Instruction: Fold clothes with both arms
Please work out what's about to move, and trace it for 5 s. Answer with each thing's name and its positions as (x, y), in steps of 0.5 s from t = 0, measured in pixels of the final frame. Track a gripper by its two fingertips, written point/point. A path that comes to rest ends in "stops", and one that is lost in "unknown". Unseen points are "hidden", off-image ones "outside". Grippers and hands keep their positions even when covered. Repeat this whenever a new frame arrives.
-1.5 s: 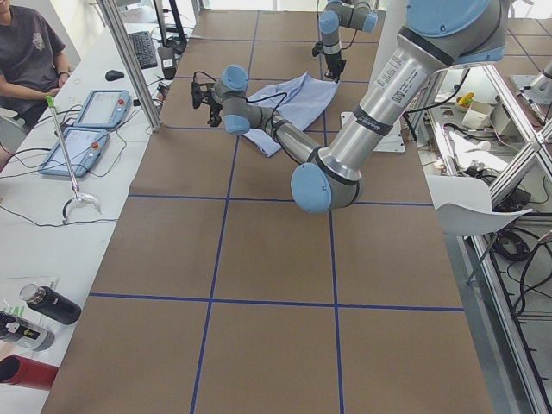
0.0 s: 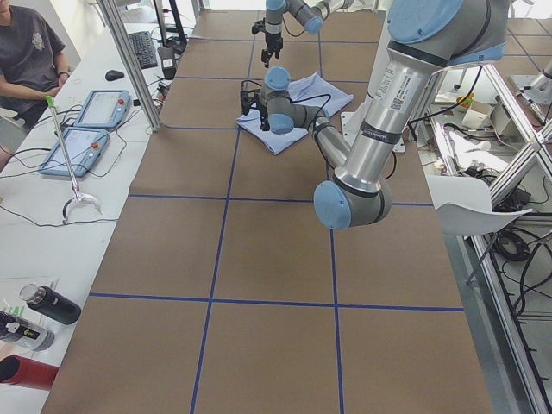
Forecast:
robot's left gripper: (261, 127)/(258, 107) (270, 132)/(265, 113) (276, 141)/(271, 122) (280, 150)/(276, 132) (280, 152)/(276, 137) (279, 154)/(276, 141) (279, 150)/(278, 147) (272, 146)/(272, 146) (278, 147)/(275, 139) (291, 146)/(285, 136) (296, 143)/(291, 136)
robot's right gripper: (271, 68)/(280, 59) (250, 57)/(260, 50) (247, 50)/(256, 43) (247, 48)/(254, 40) (247, 47)/(253, 39) (246, 45)/(252, 37) stops

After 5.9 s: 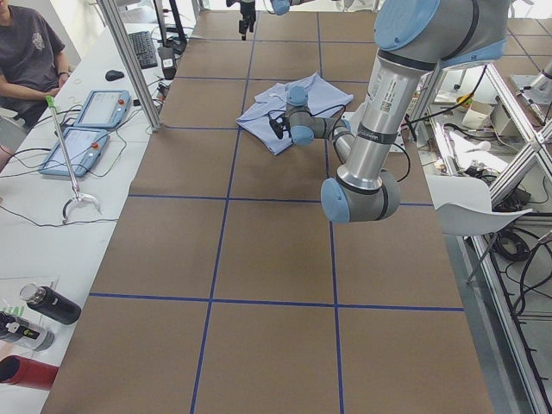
light blue shirt: (292, 110) (292, 110) (278, 117) (261, 124) (251, 128) stops
robot's left gripper: (294, 141)/(291, 136) (290, 138)/(290, 137) (273, 138)/(273, 138) (229, 135)/(229, 135) (202, 135)/(202, 133) (214, 135)/(214, 117) (235, 142)/(238, 120) (239, 153)/(244, 132) (247, 161)/(253, 139) stops
robot's right gripper: (245, 40)/(252, 33) (246, 40)/(252, 32) (246, 40)/(252, 32) (245, 39)/(252, 32) (246, 42)/(253, 35) (253, 63)/(259, 55) (266, 89)/(270, 80) (274, 106)/(276, 95) (288, 118)/(287, 106) (296, 120)/(291, 107) (298, 117)/(292, 103)

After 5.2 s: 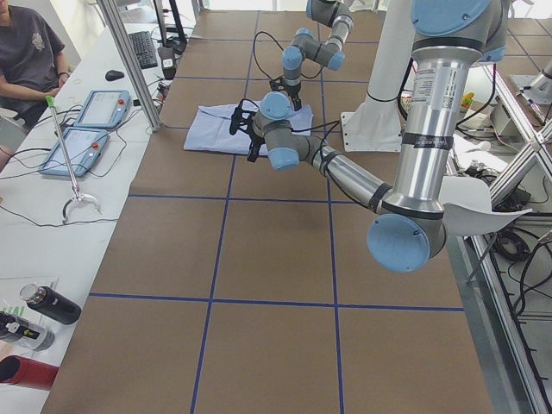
robot's left gripper: (250, 157)/(256, 136) (251, 151)/(256, 129) (252, 149)/(257, 127) stops
robot's right gripper: (297, 111)/(291, 97) (301, 96)/(294, 82) (294, 93)/(289, 79) (280, 108)/(275, 94) (274, 112)/(269, 99) (268, 115)/(264, 101) (271, 117)/(266, 102) (272, 106)/(267, 92) (277, 89)/(272, 75) (275, 89)/(273, 74) (280, 102)/(289, 91)

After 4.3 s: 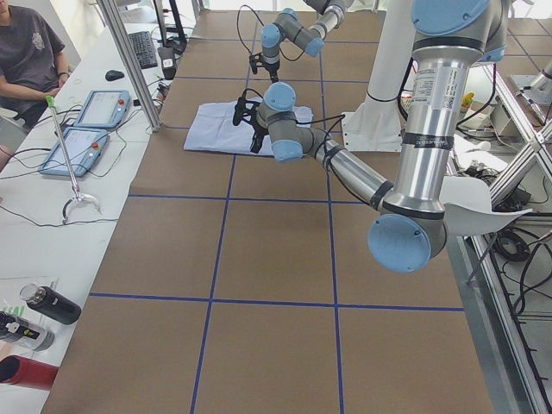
robot's left gripper: (253, 148)/(258, 125) (253, 146)/(259, 124) (253, 146)/(259, 124) (254, 145)/(259, 123) (254, 143)/(259, 121) (254, 143)/(259, 120) (254, 143)/(260, 120) (254, 142)/(260, 120) (255, 140)/(261, 118) stops
robot's right gripper: (276, 88)/(272, 73) (276, 96)/(280, 82) (286, 106)/(299, 98) (291, 109)/(307, 106) (291, 105)/(308, 105) (298, 109)/(314, 108) (299, 111)/(314, 110) (298, 111)/(313, 111) (298, 112)/(313, 111) (302, 113)/(310, 113) (306, 112)/(306, 112)

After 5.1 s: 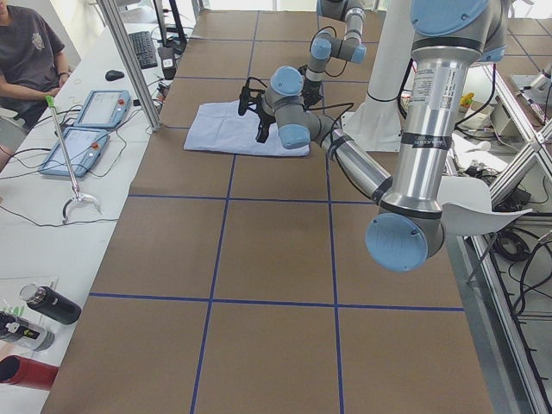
light blue shirt: (248, 129) (248, 129) (248, 129) (248, 129) (249, 128) (249, 126) (246, 126) (240, 126) (235, 126) (230, 126) (229, 126)
robot's left gripper: (258, 138)/(262, 115) (275, 133)/(271, 111) (302, 142)/(294, 124) (303, 152)/(295, 136) (304, 155)/(298, 142) (306, 143)/(306, 143) (305, 119)/(305, 119) (270, 114)/(270, 114) (243, 115)/(243, 115) (219, 122)/(219, 122) (207, 135)/(207, 134)
robot's right gripper: (306, 111)/(306, 111) (305, 108)/(306, 108) (306, 108)/(306, 108) (306, 107)/(306, 107) (306, 107)/(306, 107) (305, 106)/(306, 106) (301, 95)/(302, 95) (276, 86)/(276, 86) (245, 91)/(246, 91) (224, 94)/(225, 94) (217, 101)/(218, 100)

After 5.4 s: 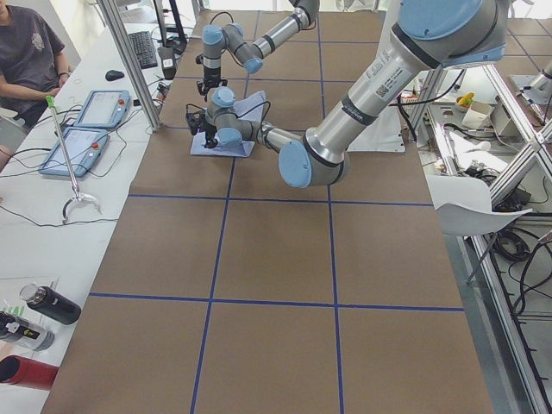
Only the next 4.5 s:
robot's left gripper: (207, 146)/(202, 132) (216, 132)/(211, 116) (229, 128)/(229, 128) (243, 143)/(243, 142) (255, 143)/(255, 143) (255, 129)/(255, 129) (251, 127)/(251, 126) (238, 153)/(238, 153) (225, 191)/(232, 181) (208, 232)/(225, 211)
robot's right gripper: (206, 100)/(219, 97) (202, 91)/(218, 88) (208, 82)/(223, 78) (206, 76)/(221, 72) (206, 74)/(220, 70) (210, 69)/(224, 66) (222, 49)/(234, 44) (247, 31)/(253, 25) (261, 17)/(263, 9) (268, 9)/(267, 2)

